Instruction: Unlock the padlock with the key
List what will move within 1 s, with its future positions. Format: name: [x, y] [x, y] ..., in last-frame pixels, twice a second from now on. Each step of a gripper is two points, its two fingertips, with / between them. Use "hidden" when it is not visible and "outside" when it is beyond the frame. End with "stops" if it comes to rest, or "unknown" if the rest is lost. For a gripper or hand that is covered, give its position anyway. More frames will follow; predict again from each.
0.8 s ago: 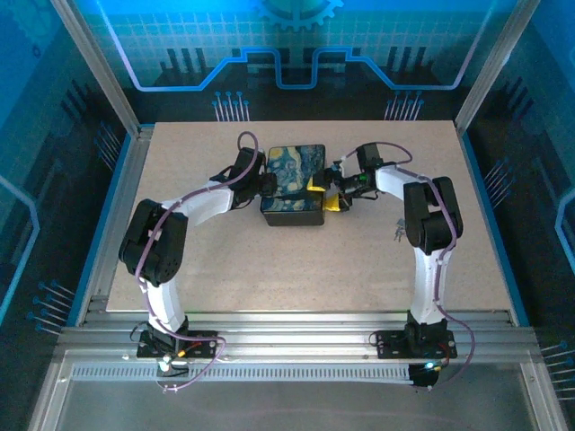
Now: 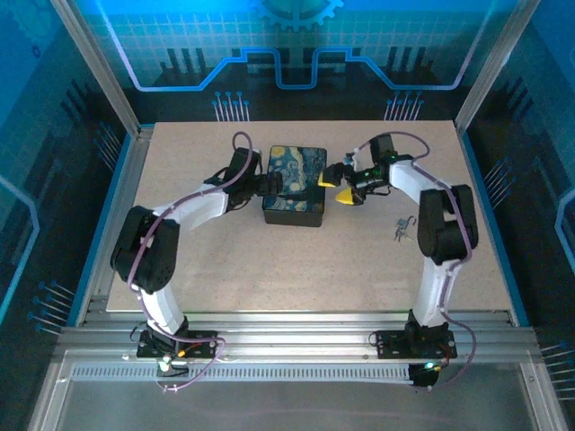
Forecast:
robot's left gripper: [247, 182]/[275, 180] [190, 192]/[221, 190] [185, 205]/[216, 204]
robot's right gripper: [320, 183]/[335, 197] [367, 201]/[397, 202] [381, 210]/[412, 210]

